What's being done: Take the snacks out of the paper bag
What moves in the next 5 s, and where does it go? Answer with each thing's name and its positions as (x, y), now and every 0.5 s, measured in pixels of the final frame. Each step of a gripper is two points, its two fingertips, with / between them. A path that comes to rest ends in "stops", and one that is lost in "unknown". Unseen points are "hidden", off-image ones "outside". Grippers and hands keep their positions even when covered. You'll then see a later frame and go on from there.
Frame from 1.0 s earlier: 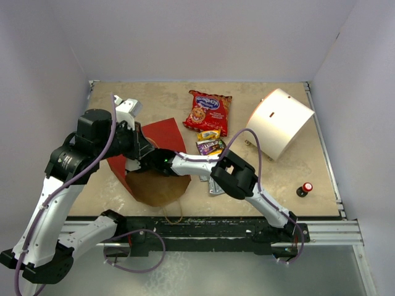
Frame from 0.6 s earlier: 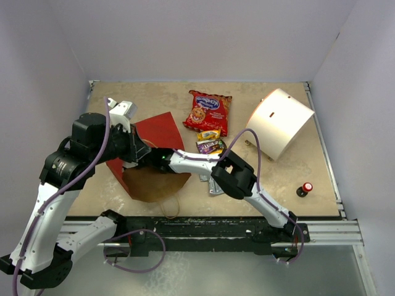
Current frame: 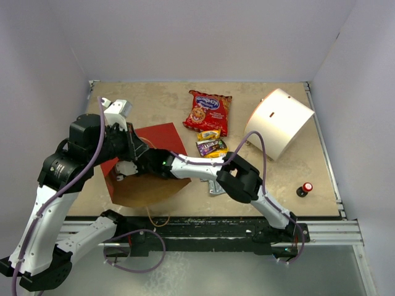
red paper bag: (146, 166) (147, 177) (160, 181) (159, 175) (158, 176) (156, 176) (147, 169) (142, 165) (138, 166) stops
purple M&M's packet: hidden hidden hidden hidden hidden (178, 152) (200, 124) (211, 117) (209, 141) stops
robot's left gripper: (149, 146)/(149, 146) (149, 145)/(149, 145) (147, 145)/(147, 145) (147, 145)/(147, 145) (144, 143)/(144, 143) (142, 140)/(142, 140) (120, 137)/(120, 137) (110, 137)/(110, 137) (111, 134)/(113, 134) (98, 127)/(124, 122) (93, 118)/(123, 114)
robot's right gripper: (143, 158)/(143, 158) (144, 176)/(144, 176) (152, 178)/(152, 178) (158, 180)/(158, 180) (163, 179)/(163, 179) (176, 151)/(176, 151) (226, 100)/(226, 100) (210, 126)/(210, 126) (204, 134)/(204, 134) (204, 140)/(204, 139) (203, 137)/(205, 127)

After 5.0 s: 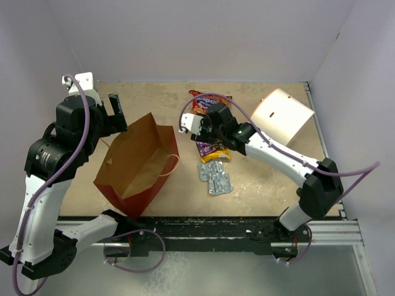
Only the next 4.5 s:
robot's left gripper: (92, 119)/(122, 114) (90, 109)/(121, 109) (100, 91)/(129, 95) (92, 90)/(121, 93) (91, 90)/(121, 93) (90, 91)/(119, 94) (90, 91)/(120, 94) (92, 88)/(122, 91) stops
robot's right gripper: (202, 135)/(205, 124) (196, 113)/(217, 100) (279, 100)/(305, 103) (303, 99)/(331, 107) (293, 98)/(323, 105) (295, 98)/(325, 104) (291, 96)/(322, 102) stops

